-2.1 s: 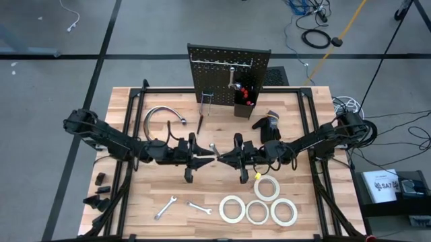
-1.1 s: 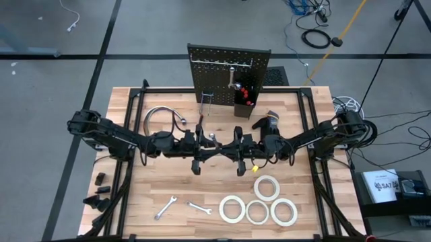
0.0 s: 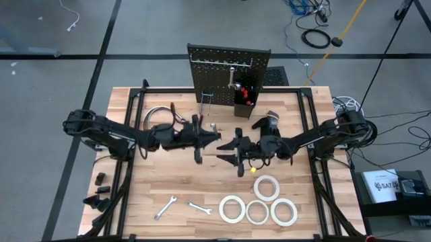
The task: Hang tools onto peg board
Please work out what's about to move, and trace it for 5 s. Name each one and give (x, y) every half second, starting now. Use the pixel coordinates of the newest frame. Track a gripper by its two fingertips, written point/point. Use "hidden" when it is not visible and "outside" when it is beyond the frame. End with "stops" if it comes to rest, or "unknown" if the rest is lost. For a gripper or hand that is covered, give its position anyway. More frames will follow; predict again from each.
silver combination wrench: (216, 132) (219, 102) (223, 89) (220, 83) (222, 83) (222, 81) (223, 79) stops
robot's left gripper: (221, 135)/(221, 135) (220, 104)/(220, 104) (225, 94)/(225, 94) (223, 90)/(223, 90) (224, 90)/(224, 90) (224, 86)/(224, 86) (226, 85)/(226, 85) (225, 84)/(225, 84) (223, 83)/(224, 84) (219, 88)/(221, 93) (211, 92)/(214, 97)
robot's right gripper: (216, 155)/(216, 148) (232, 135)/(234, 128) (236, 121)/(239, 114) (237, 113)/(241, 106) (237, 112)/(241, 105) (237, 112)/(241, 105) (237, 112)/(241, 105) (237, 112)/(241, 106) (237, 113)/(241, 106) (237, 114)/(241, 108) (236, 125)/(238, 118)

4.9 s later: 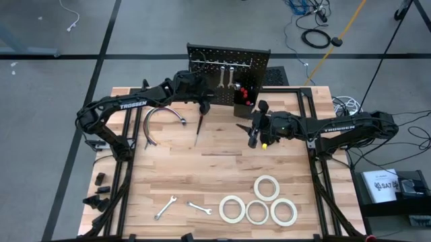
robot's left gripper: (213, 93)/(216, 97) (199, 97)/(201, 103) (184, 153)/(183, 159) (181, 192)/(178, 198) (185, 204)/(184, 206) (188, 202)/(187, 204) (188, 203)/(187, 204) (189, 203)/(188, 205) (188, 203)/(188, 205) (190, 204)/(189, 205) (192, 192)/(192, 193)
robot's right gripper: (236, 124)/(239, 117) (237, 126)/(239, 119) (223, 156)/(223, 149) (202, 198)/(202, 191) (194, 210)/(194, 205) (195, 208)/(196, 203) (195, 206)/(196, 201) (201, 208)/(202, 203) (203, 214)/(204, 210) (209, 212)/(210, 211) (210, 210)/(210, 210)

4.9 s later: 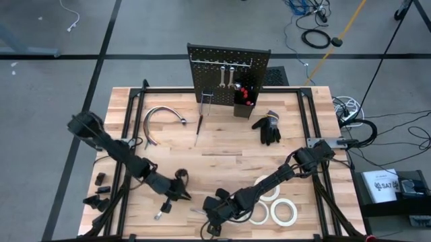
silver combination wrench: (203, 213) (213, 202) (213, 163) (209, 150) (205, 151) (205, 146) (205, 143) (207, 125) (212, 99) (215, 92) (216, 97)
robot's left gripper: (191, 198)/(190, 200) (191, 167)/(191, 168) (186, 155)/(186, 157) (199, 149)/(199, 153) (208, 148)/(207, 154) (210, 145)/(209, 152) (210, 143)/(210, 144) (211, 133)/(211, 133) (213, 95)/(213, 95) (217, 88)/(217, 88) (214, 81)/(214, 81)
robot's right gripper: (211, 213)/(211, 213) (208, 193)/(208, 193) (217, 166)/(217, 166) (211, 153)/(211, 153) (208, 153)/(208, 153) (208, 149)/(208, 149) (207, 147)/(208, 146) (211, 149)/(214, 142) (220, 142)/(223, 134) (221, 132)/(224, 125) (221, 124)/(224, 117)

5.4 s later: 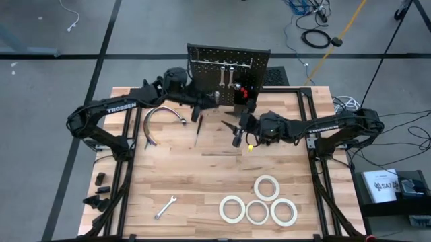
silver combination wrench: (216, 101) (219, 110) (220, 112) (221, 114) (221, 114) (220, 111) (217, 106) (213, 94) (211, 86) (211, 83) (211, 80)
robot's left gripper: (218, 105)/(218, 105) (220, 112)/(220, 112) (222, 115)/(222, 116) (223, 115)/(222, 117) (222, 115)/(221, 118) (222, 117)/(222, 118) (215, 114)/(215, 114) (209, 102)/(209, 102) (210, 91)/(210, 91) stops
robot's right gripper: (221, 121)/(225, 113) (220, 122)/(222, 115) (220, 121)/(222, 115) (220, 119)/(220, 119) (220, 119)/(220, 119) (219, 121)/(220, 116) (228, 122)/(229, 115) (235, 121)/(237, 114) (236, 117)/(238, 110) stops

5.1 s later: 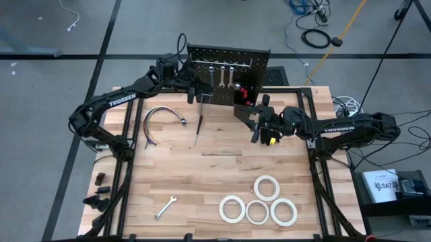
robot's left gripper: (212, 89)/(212, 89) (214, 89)/(214, 89) (214, 87)/(214, 87) (215, 85)/(215, 85) (214, 88)/(214, 88) (208, 98)/(209, 100) (205, 92)/(206, 95) (189, 108)/(188, 112) (165, 168)/(164, 172) (149, 208)/(147, 210) (155, 218)/(155, 218)
robot's right gripper: (237, 116)/(239, 109) (237, 116)/(239, 109) (237, 116)/(239, 109) (236, 116)/(239, 110) (236, 116)/(239, 110) (236, 117)/(238, 110) (236, 118)/(238, 111) (234, 125)/(235, 118) (214, 167)/(212, 160) (179, 200)/(178, 193) (167, 205)/(167, 198)

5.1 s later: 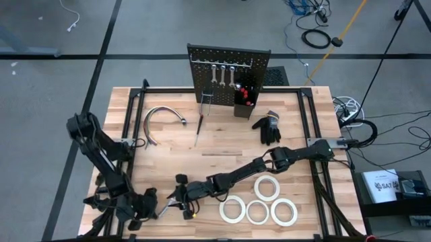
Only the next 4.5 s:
silver combination wrench: (166, 208) (165, 208) (166, 209) (169, 208) (172, 206) hidden hidden (197, 136) (187, 141) (181, 147)
robot's left gripper: (156, 219)/(155, 219) (156, 220)/(156, 220) (159, 217)/(159, 217) (164, 213)/(164, 213) (169, 208)/(169, 208) (172, 205)/(172, 206) (172, 179)/(171, 181) (165, 173)/(164, 175) (166, 165)/(166, 167) (168, 152)/(168, 155)
robot's right gripper: (168, 205)/(167, 198) (170, 212)/(168, 205) (173, 202)/(170, 196) (174, 207)/(171, 201) (184, 201)/(182, 195) (190, 201)/(190, 200) (195, 181)/(195, 181) (205, 140)/(205, 140) (182, 138)/(183, 138) (181, 148)/(181, 147)

